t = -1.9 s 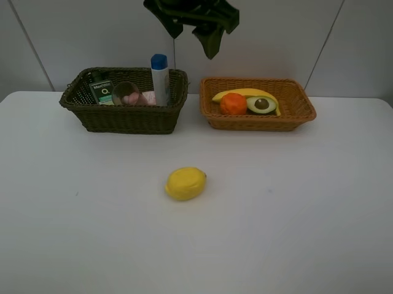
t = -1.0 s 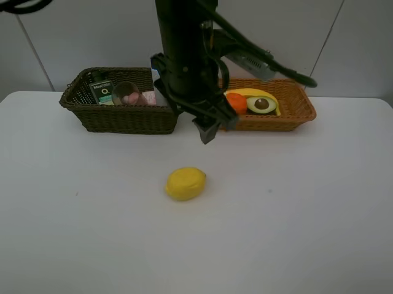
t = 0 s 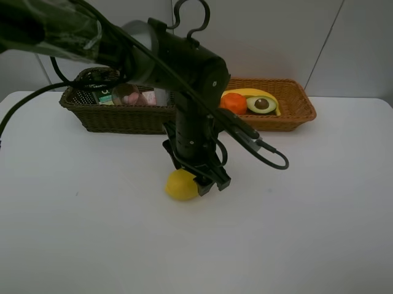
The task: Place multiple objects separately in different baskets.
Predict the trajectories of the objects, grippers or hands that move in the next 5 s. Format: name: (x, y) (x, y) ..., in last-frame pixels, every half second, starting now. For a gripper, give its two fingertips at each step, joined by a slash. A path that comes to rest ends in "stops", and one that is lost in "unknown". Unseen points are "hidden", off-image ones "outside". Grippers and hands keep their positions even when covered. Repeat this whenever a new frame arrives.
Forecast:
yellow lemon: (185, 184) (189, 190) (189, 191) (189, 191) (188, 190) (187, 190) (187, 190) (189, 184) (212, 152) (246, 112) (273, 76)
black robot gripper: (179, 170)/(202, 195) (179, 177)/(201, 202) (177, 182)/(200, 207) (177, 185)/(199, 210) (178, 186)/(198, 209) (179, 186)/(196, 208) (179, 186)/(196, 208) (180, 180)/(198, 202) (202, 148)/(223, 169) (236, 107)/(260, 125) (261, 76)/(287, 88)

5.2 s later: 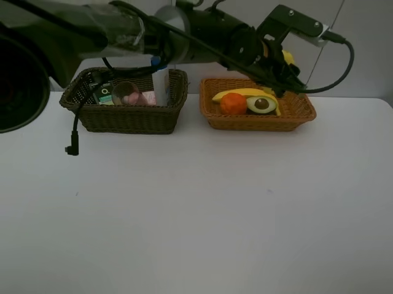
yellow lemon: (280, 65) (277, 66) (264, 73) (261, 72) (259, 75) (254, 99) (255, 102) stops
black robot gripper: (266, 68)/(294, 77) (264, 69)/(290, 77) (251, 74)/(276, 82) (247, 72)/(273, 80) (245, 71)/(273, 79) (236, 67)/(268, 76) (236, 67)/(268, 76) (233, 70)/(265, 79) (220, 66)/(253, 82) (199, 53)/(235, 73) (155, 36)/(195, 63)

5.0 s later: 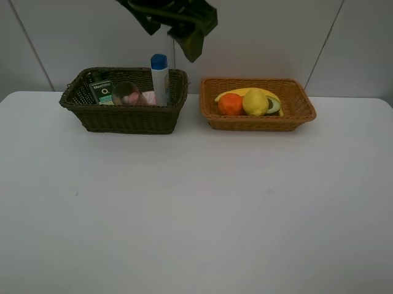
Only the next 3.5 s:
black robot gripper: (151, 35)/(192, 62) (27, 60)/(79, 77) outside outside outside outside outside outside

